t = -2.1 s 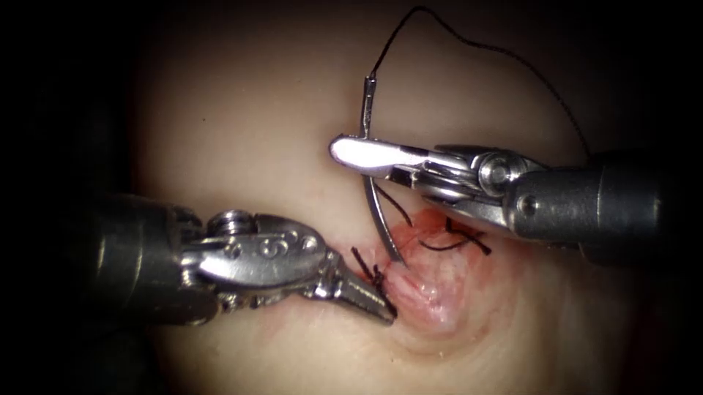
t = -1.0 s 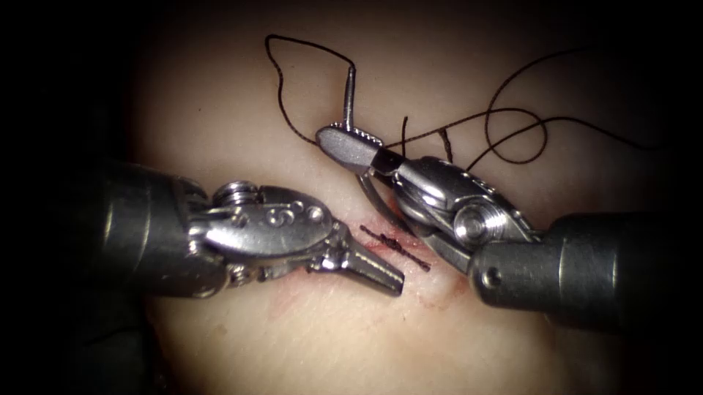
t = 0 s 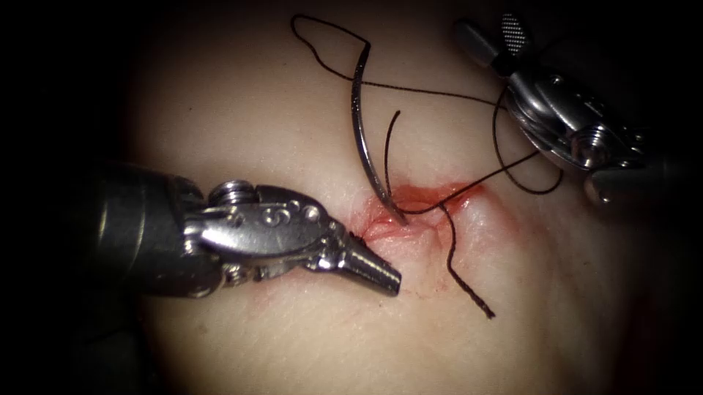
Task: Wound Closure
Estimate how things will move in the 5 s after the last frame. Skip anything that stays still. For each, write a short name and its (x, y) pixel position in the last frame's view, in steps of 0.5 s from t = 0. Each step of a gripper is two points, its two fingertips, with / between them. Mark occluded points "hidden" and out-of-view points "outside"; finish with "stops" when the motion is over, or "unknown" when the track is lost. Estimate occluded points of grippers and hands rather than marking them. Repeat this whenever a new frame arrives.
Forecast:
curved suture needle: (361, 138) (349, 140) (345, 141) (337, 129) (326, 102) (298, 86) (289, 171) (328, 226) (326, 239) (322, 245) (319, 251)
long black suture thread: (456, 121) (453, 121) (453, 121) (459, 115) (475, 101) (473, 94) (473, 99) (478, 110) stops
short black thread piece: (457, 267) (450, 267) (449, 266) (443, 264) (430, 259) stops
left gripper: (397, 294)/(400, 280) (357, 244)/(364, 208) (340, 185)/(338, 177) (356, 173)/(353, 167) (352, 154)/(349, 139) (325, 137)/(326, 118) (313, 225)/(328, 210) (357, 274)/(371, 262) (353, 291)/(366, 278) (349, 298)/(364, 285) (346, 306)/(362, 293)
right gripper: (457, 24)/(510, 13) (489, 76)/(498, 44) (473, 106)/(481, 75) (456, 124)/(464, 92) (436, 141)/(446, 108) (430, 148)/(442, 114) (423, 139)/(411, 111) (360, 202)/(325, 168) (321, 200)/(286, 170) (331, 205)/(292, 179) (340, 211)/(299, 189)

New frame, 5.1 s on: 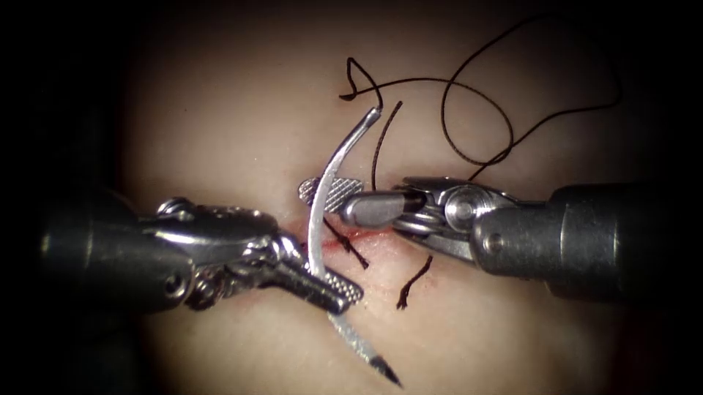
curved suture needle: (319, 252) (326, 228) (333, 204) (338, 182) (338, 171) (337, 160) (318, 154) (315, 155) (320, 165) (329, 172) (332, 175)
long black suture thread: (480, 112) (479, 105) (478, 99) (477, 94) (472, 96) (467, 99) (463, 101) (461, 104) (465, 108) stops
left gripper: (345, 307)/(361, 294) (327, 272)/(361, 253) (309, 237)/(361, 213) (303, 204)/(363, 177) (343, 182)/(372, 165) (383, 160)/(380, 153) (363, 157)/(360, 154) (361, 159)/(358, 156) (367, 165)/(363, 156) (378, 167)/(372, 150) (381, 169)/(374, 151)
right gripper: (342, 212)/(300, 191) (333, 174)/(310, 155) (324, 136)/(320, 120) (317, 103)/(329, 89) (313, 90)/(333, 77) (309, 77)/(336, 66) (311, 77)/(361, 41) (339, 111)/(348, 69) (366, 111)/(373, 73) (364, 114)/(372, 76) (348, 115)/(358, 76)

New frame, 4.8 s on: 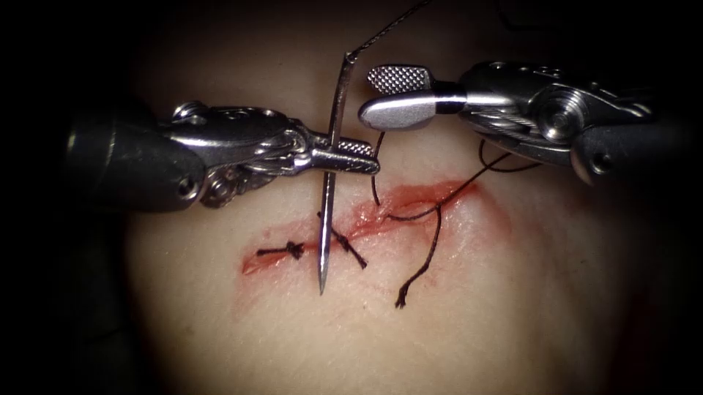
curved suture needle: (331, 174) (334, 175) (339, 171) (350, 157) (372, 142) (395, 127) (400, 131) (391, 145) (387, 158) (388, 157) (392, 165)
long black suture thread: (467, 110) (469, 110) (470, 110) (475, 114) (481, 123) (486, 133) (489, 140) (488, 143) (485, 145) (485, 142) (485, 126)
left gripper: (379, 168)/(372, 150) (383, 170)/(378, 152) (390, 168)/(381, 148) (394, 173)/(383, 151) (394, 195)/(389, 178) (395, 217)/(394, 205) (388, 229)/(389, 220) (373, 230)/(374, 221) (366, 230)/(367, 221) stops
right gripper: (359, 113)/(368, 76) (332, 117)/(342, 77) (313, 112)/(322, 79) (326, 94)/(331, 74) (355, 82)/(360, 60) (385, 71)/(389, 45) (393, 77)/(396, 51) (386, 98)/(389, 72) (382, 117)/(384, 91) (383, 117)/(384, 92) (380, 115)/(380, 95)

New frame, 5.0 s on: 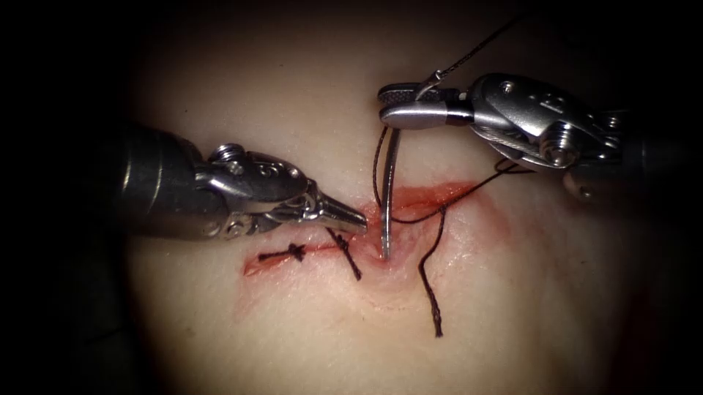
curved suture needle: (392, 165) (388, 178) (394, 172) (391, 167) (388, 161) (385, 177) (384, 184) (388, 185) (392, 185) stops
short black thread piece: (429, 273) (422, 278) (426, 278) (422, 259) (418, 241) (417, 253) (413, 257) (419, 261) (429, 265) (438, 270) (428, 262)
left gripper: (364, 229)/(366, 219) (365, 244)/(367, 233) (372, 301)/(376, 291) (371, 305)/(374, 295) (369, 309)/(372, 298) (371, 293)/(374, 283) (375, 316)/(379, 306) (374, 314)/(378, 304) (372, 304)/(377, 294) (370, 293)/(375, 283) (369, 293)/(373, 284)
right gripper: (380, 115)/(380, 95) (375, 133)/(376, 114) (380, 126)/(381, 111) (378, 118)/(378, 101) (376, 110)/(376, 92) (370, 131)/(370, 111) (366, 140)/(367, 121) (369, 142)/(369, 125) stops

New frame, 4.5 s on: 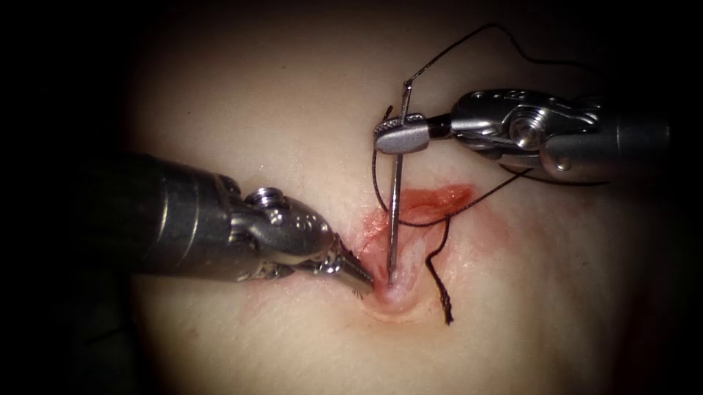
curved suture needle: (397, 185) (396, 185) (395, 185) (393, 188) (388, 195) (387, 202) (387, 209) (387, 216) (383, 224) (381, 228) (382, 232)
long black suture thread: (485, 123) (485, 121) (484, 120) (482, 121) (479, 129) (478, 134) (478, 134) (477, 135) (474, 142) (472, 147) (472, 151)
short black thread piece: (438, 270) (428, 262) (418, 255) (411, 250) (408, 249) (412, 260) (409, 263) (406, 269) (405, 278) (405, 283) (403, 285)
left gripper: (370, 293)/(375, 283) (369, 293)/(373, 284) (368, 294)/(372, 284) (369, 298)/(373, 288) (373, 308)/(376, 298) (379, 309)/(382, 299) (378, 309)/(382, 299) (378, 309)/(382, 299) (378, 308)/(382, 298) (378, 305)/(382, 296) (376, 301)/(380, 292)
right gripper: (376, 143)/(376, 131) (373, 141)/(374, 126) (371, 138)/(371, 122) (367, 141)/(368, 123) (362, 152)/(362, 132) (361, 160)/(361, 140) (360, 164)/(361, 146) (358, 170)/(359, 153) (355, 180)/(357, 164) (354, 187)/(356, 172) (355, 192)/(356, 178)

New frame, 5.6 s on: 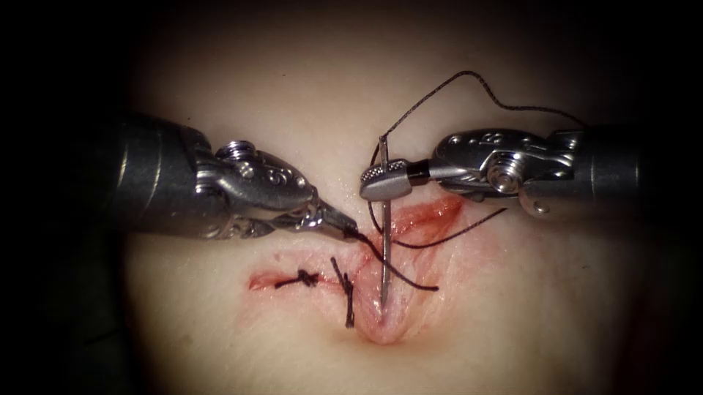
curved suture needle: (387, 232) (386, 238) (386, 245) (389, 254) (393, 264) (394, 271) (398, 276) (395, 215) (399, 207) (405, 211) (411, 216)
long black suture thread: (476, 151) (474, 156) (473, 161) (477, 169) (483, 180) (483, 186) (487, 192) (494, 148) (500, 146) (501, 157) (503, 169)
short black thread piece: (390, 266) (391, 273) (392, 281) (392, 288) (392, 295) (394, 302) (398, 311) (414, 260) (413, 249) (418, 253) (422, 256)
left gripper: (355, 238)/(358, 227) (357, 240)/(360, 230) (359, 243)/(363, 233) (359, 243)/(363, 234) (358, 242)/(361, 234) (359, 243)/(362, 235) (360, 245)/(364, 236) (362, 232)/(350, 181) (341, 202)/(339, 187) (359, 261)/(360, 247) (378, 321)/(382, 307)
right gripper: (361, 192)/(362, 178) (360, 200)/(362, 187) (360, 208)/(361, 197) (363, 219)/(365, 209) (368, 230)/(369, 221) (369, 239)/(369, 230) (373, 249)/(373, 239) (369, 181)/(369, 171) (377, 172)/(375, 165) (383, 182)/(381, 175) (389, 191)/(386, 186)

